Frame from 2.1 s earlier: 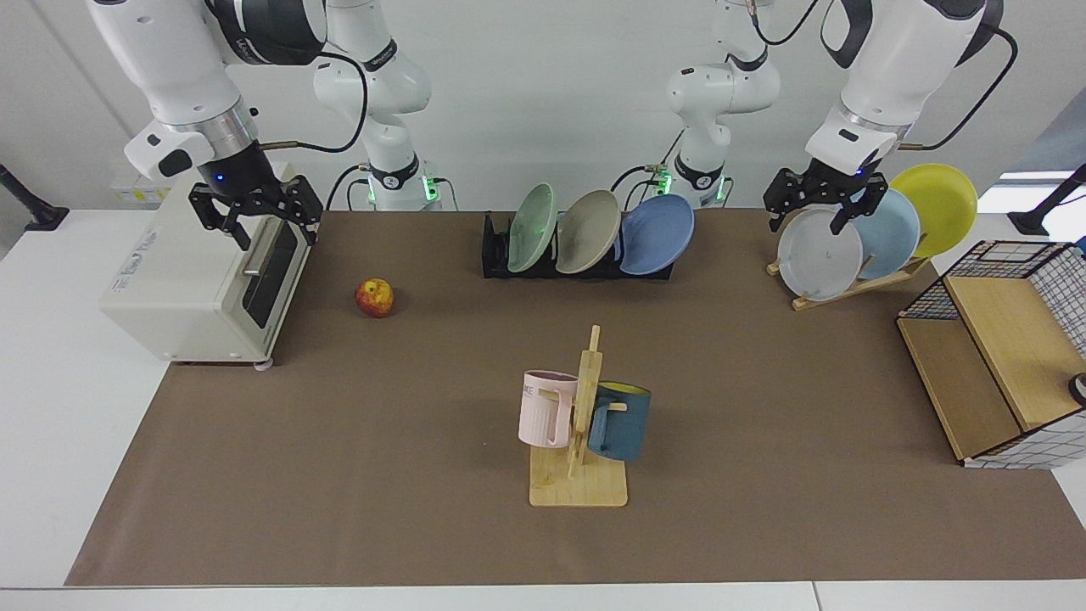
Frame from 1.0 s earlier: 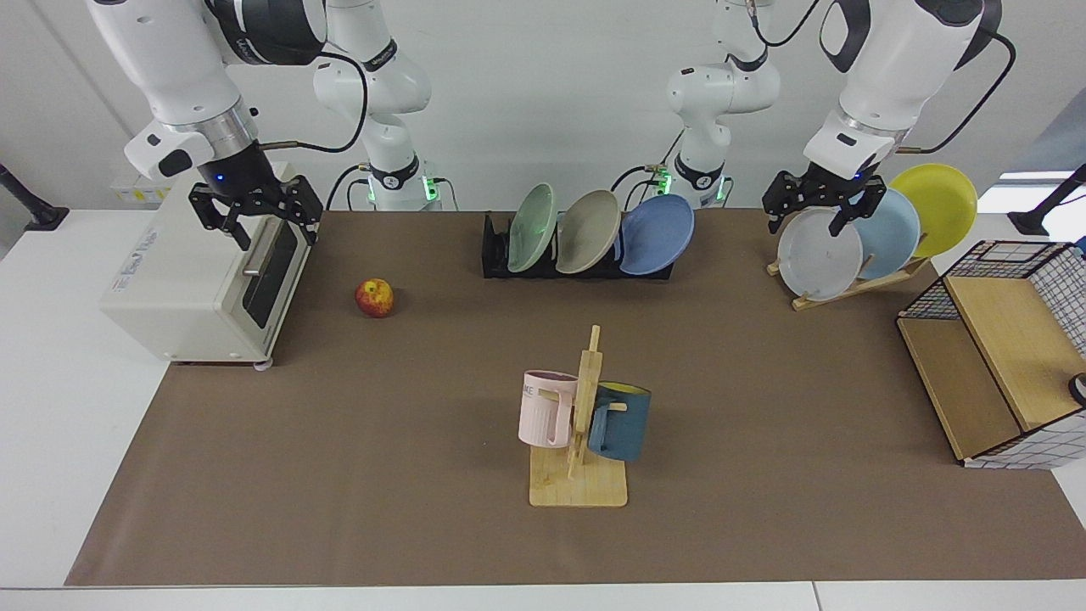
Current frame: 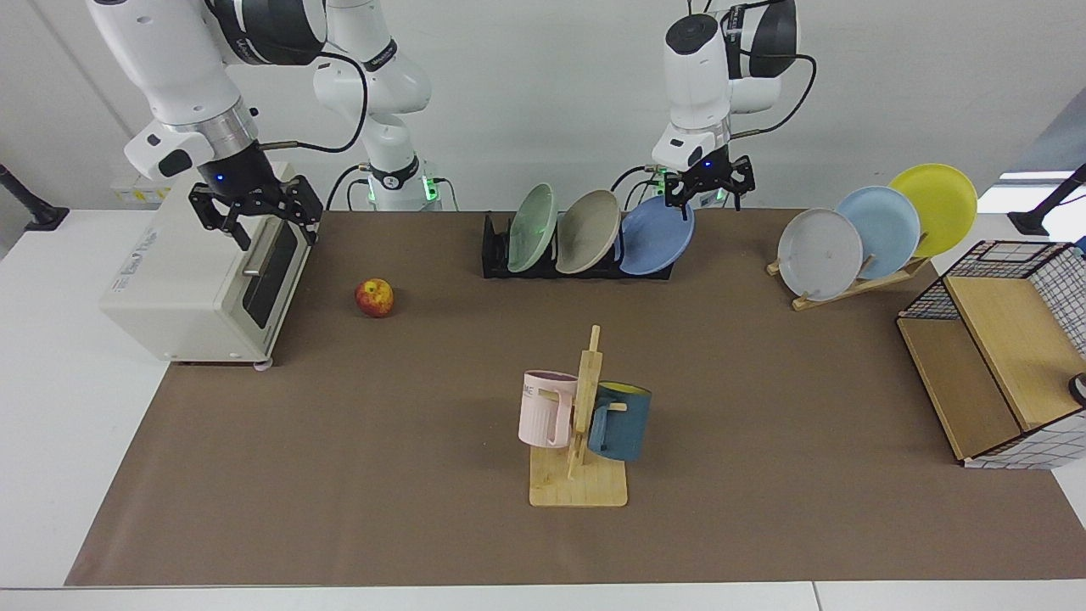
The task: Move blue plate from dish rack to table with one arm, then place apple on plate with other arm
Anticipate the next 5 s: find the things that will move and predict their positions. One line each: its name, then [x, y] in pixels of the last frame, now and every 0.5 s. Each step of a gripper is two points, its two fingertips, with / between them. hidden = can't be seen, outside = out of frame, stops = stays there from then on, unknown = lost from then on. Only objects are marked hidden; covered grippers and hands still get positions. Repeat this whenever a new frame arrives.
blue plate: [655, 234] [655, 234] [655, 234] [654, 234] [654, 232] [655, 229] [655, 226] [657, 245] [633, 275] [584, 313] [565, 333]
robot's left gripper: [687, 219]/[735, 209] [685, 225]/[733, 215] [671, 232]/[715, 220] [670, 234]/[704, 226] [679, 233]/[690, 230] [685, 217]/[689, 215] [686, 205]/[691, 203] [697, 227]/[702, 224] [657, 282]/[662, 281] [611, 323]/[615, 322] [607, 336]/[611, 335]
robot's right gripper: [251, 248]/[312, 244] [251, 248]/[312, 244] [251, 248]/[312, 244] [251, 248]/[312, 244] [251, 248]/[312, 244] [251, 248]/[312, 244] [251, 248]/[312, 244] [280, 264]/[335, 262] [334, 287]/[382, 287] [346, 293]/[390, 294] [352, 297]/[395, 298]

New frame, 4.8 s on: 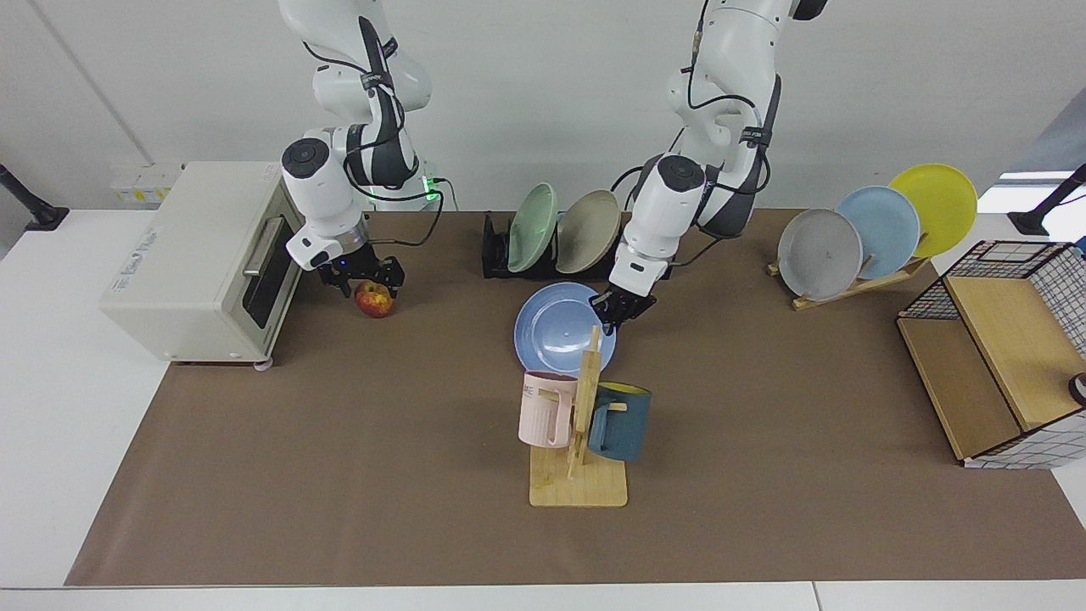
red-yellow apple: [375, 299] [375, 300] [369, 298] [360, 290] [402, 287] [519, 296] [567, 313] stops
robot's left gripper: [605, 333]/[610, 333] [604, 347]/[628, 344] [625, 329]/[670, 320] [688, 269]/[741, 260] [781, 222]/[840, 217] [797, 213]/[856, 210] [803, 213]/[862, 210] [800, 214]/[859, 210] [789, 214]/[847, 213] stops
robot's right gripper: [351, 296]/[394, 297] [357, 306]/[398, 307] [355, 307]/[388, 308] [345, 292]/[381, 293] [430, 289]/[467, 293] [505, 301]/[540, 309] [555, 320]/[588, 327] [548, 328]/[583, 337] [530, 305]/[576, 315] [429, 297]/[482, 300] [296, 308]/[354, 301]

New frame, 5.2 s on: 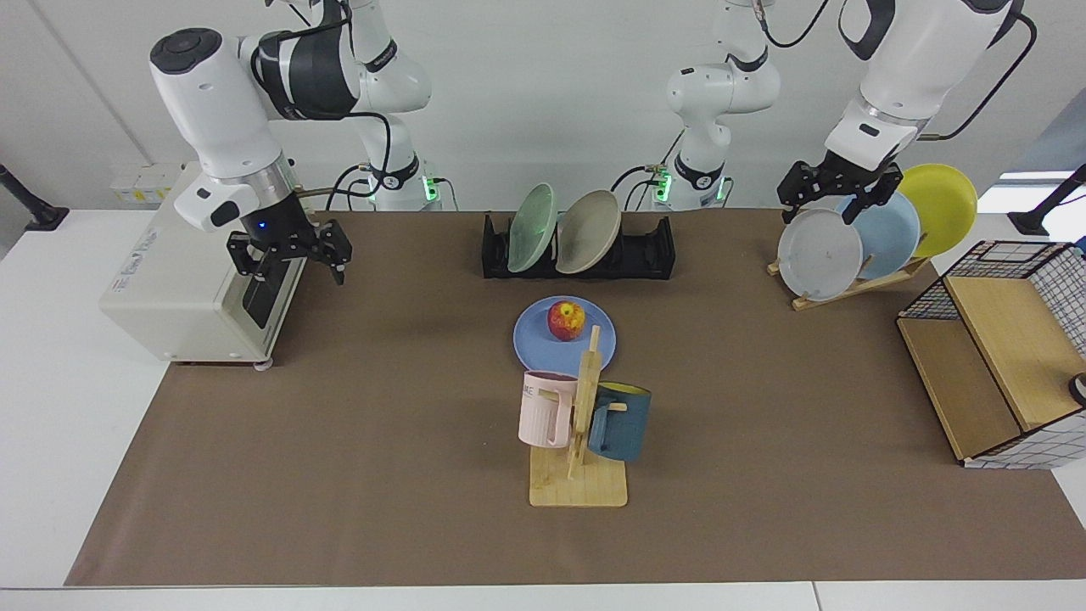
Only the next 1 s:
robot's right gripper: [281, 297]/[340, 289] [277, 255]/[337, 247] [276, 252]/[336, 246]

